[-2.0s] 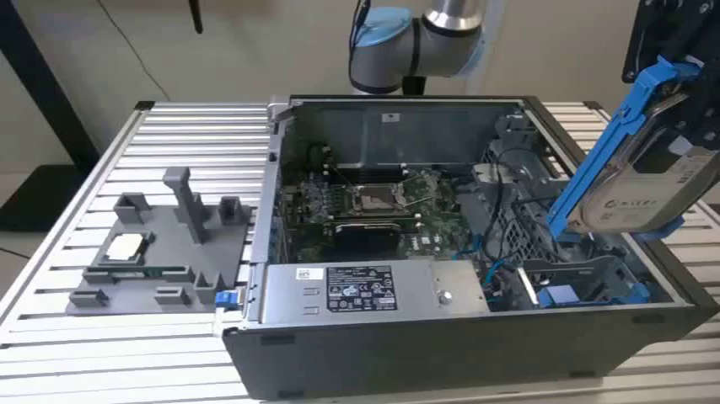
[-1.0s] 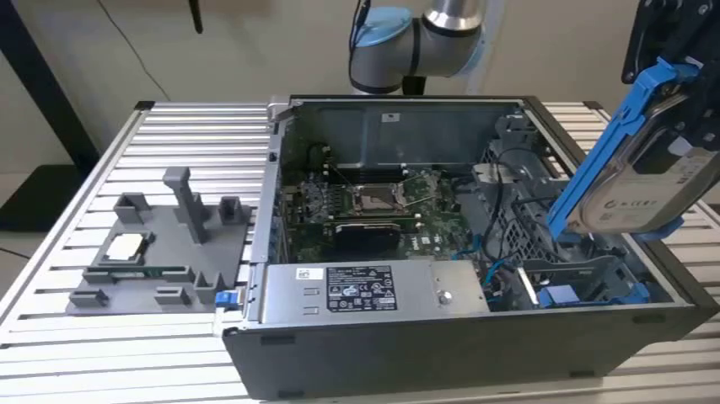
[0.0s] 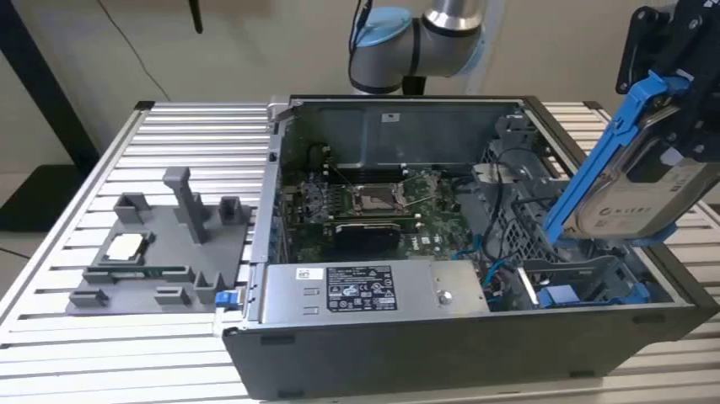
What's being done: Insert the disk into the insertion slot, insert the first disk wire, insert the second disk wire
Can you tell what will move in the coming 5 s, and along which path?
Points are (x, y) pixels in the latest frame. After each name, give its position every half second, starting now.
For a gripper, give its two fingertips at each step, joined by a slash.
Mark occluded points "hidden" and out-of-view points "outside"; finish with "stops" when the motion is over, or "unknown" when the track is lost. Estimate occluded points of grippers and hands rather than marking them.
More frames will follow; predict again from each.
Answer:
hard disk in blue caddy: (638, 164) (633, 170) (629, 177) (624, 184) (622, 186) (622, 186) (619, 191) (617, 194) (614, 198) (612, 201) (607, 209)
gripper: (620, 162)/(637, 180) (615, 170)/(632, 189) (610, 176)/(627, 195) (607, 180)/(624, 199) (607, 181)/(623, 200) (606, 182)/(622, 201) (604, 185)/(620, 204) (602, 188)/(618, 207) (601, 190)/(616, 209) (598, 194)/(613, 213) (593, 202)/(608, 221)

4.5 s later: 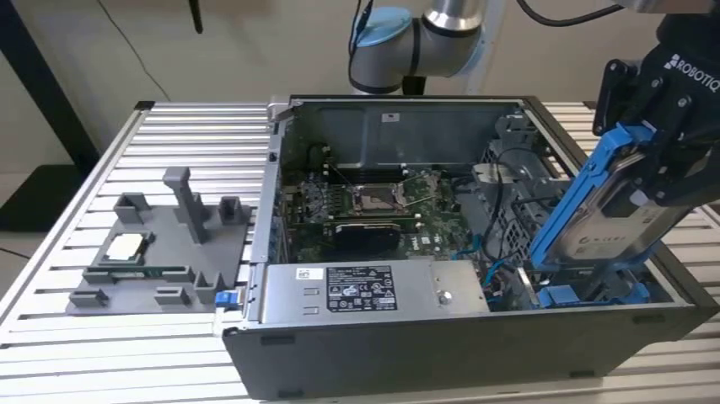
hard disk in blue caddy: (612, 201) (607, 209) (602, 217) (601, 221) (601, 224) (598, 228) (595, 232) (592, 238) (583, 255) (560, 299) (559, 301)
gripper: (598, 194)/(613, 213) (593, 202)/(608, 221) (590, 209)/(604, 228) (589, 213)/(603, 232) (591, 215)/(604, 234) (587, 219)/(600, 238) (582, 223)/(594, 241) (578, 228)/(590, 246) (573, 232)/(585, 250) (572, 226)/(589, 252) (574, 219)/(594, 249)

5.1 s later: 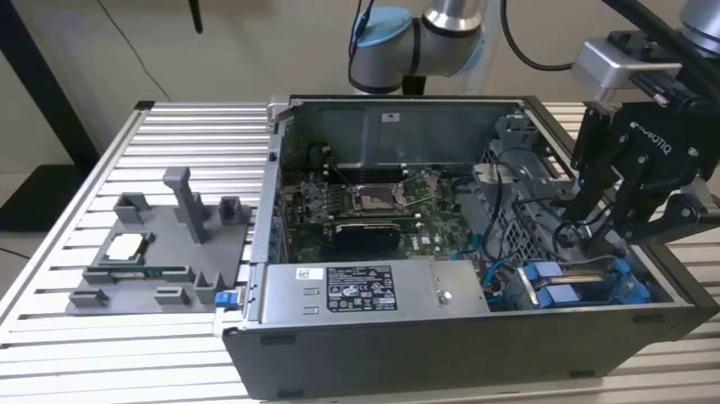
gripper: (574, 217)/(594, 247) (578, 209)/(598, 239) (576, 207)/(596, 236) (575, 205)/(595, 234) (574, 204)/(594, 232) (573, 203)/(593, 232) (573, 203)/(593, 231) (573, 202)/(592, 231) (571, 199)/(590, 228) (567, 194)/(585, 222) (559, 185)/(575, 212)

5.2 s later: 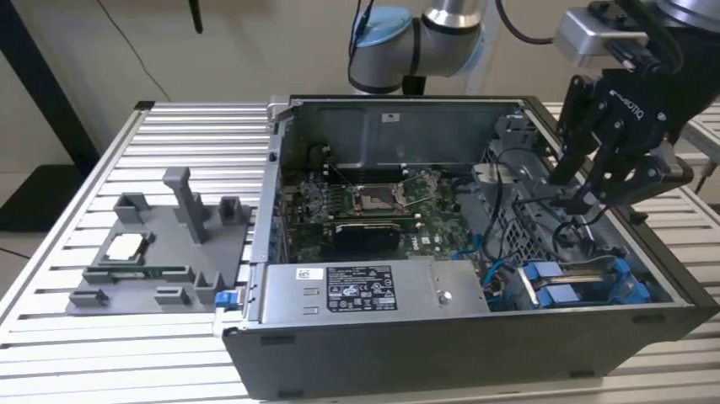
gripper: (557, 183)/(573, 210) (554, 180)/(570, 206) (552, 177)/(567, 204) (550, 175)/(564, 201) (548, 173)/(562, 199) (546, 171)/(560, 197) (552, 171)/(566, 197) (557, 176)/(571, 203) (556, 180)/(570, 207) (556, 180)/(570, 206) (559, 188)/(565, 199)

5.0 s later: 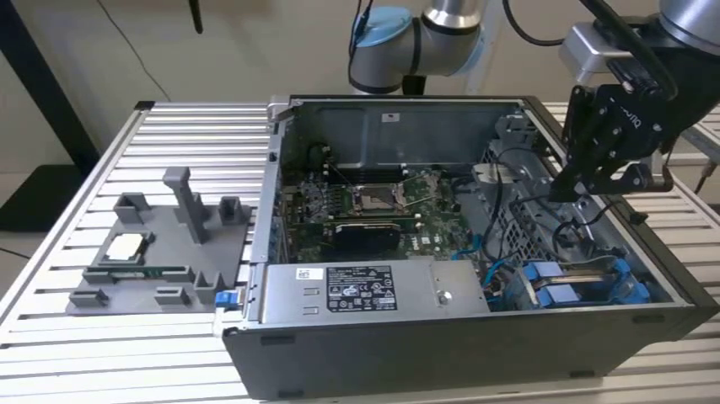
black disk wire: (542, 200) (542, 199) (541, 198) (541, 198) (542, 199) (545, 203) (548, 207) (550, 210) stops
gripper: (559, 188)/(565, 199) (560, 190)/(564, 197) (559, 187)/(562, 194) (559, 187)/(562, 194) (559, 190)/(562, 197) (564, 197)/(567, 204) (570, 204)/(574, 211) (574, 211)/(578, 218) (575, 212)/(579, 219) stops

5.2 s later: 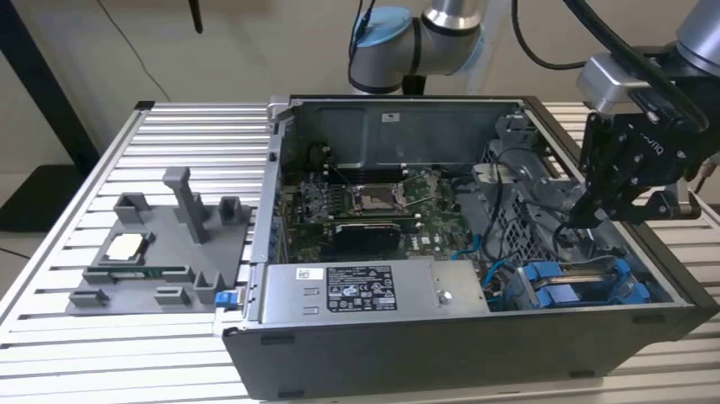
black disk wire: (554, 212) (558, 216) (563, 219) (568, 221) (570, 222) (572, 222) stops
gripper: (580, 217)/(585, 224) (586, 223)/(590, 230) (593, 233)/(598, 240) (602, 242)/(607, 250) (608, 245)/(613, 253) (611, 247)/(616, 255) (609, 250)/(614, 257) (604, 250)/(608, 257) stops

